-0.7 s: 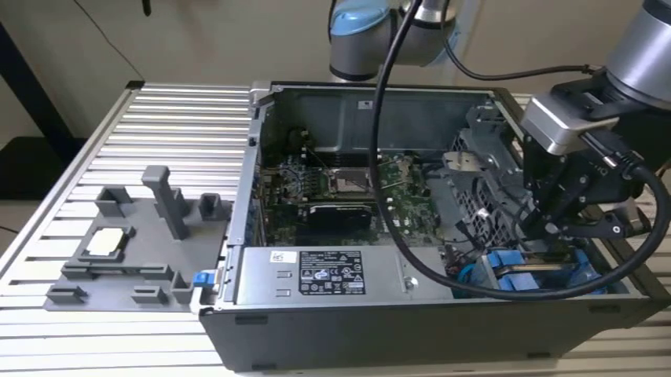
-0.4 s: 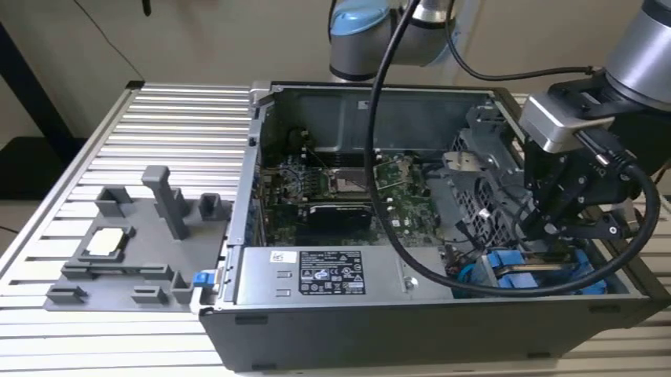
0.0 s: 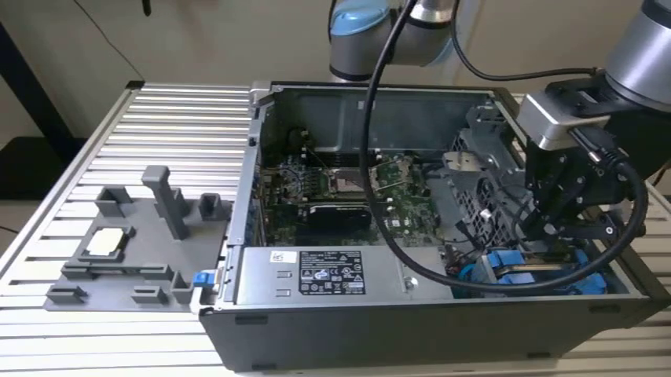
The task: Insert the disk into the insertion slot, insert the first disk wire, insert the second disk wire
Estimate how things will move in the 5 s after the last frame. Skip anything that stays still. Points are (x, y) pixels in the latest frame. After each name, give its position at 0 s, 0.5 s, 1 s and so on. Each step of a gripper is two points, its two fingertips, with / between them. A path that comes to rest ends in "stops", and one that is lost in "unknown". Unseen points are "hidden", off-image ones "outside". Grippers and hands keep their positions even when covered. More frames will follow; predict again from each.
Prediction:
gripper: (532, 229)/(535, 234) (533, 230)/(536, 235) (535, 234)/(539, 239) (537, 237)/(540, 242) (536, 235)/(539, 240) (538, 235)/(541, 240) (539, 236)/(542, 241) stops

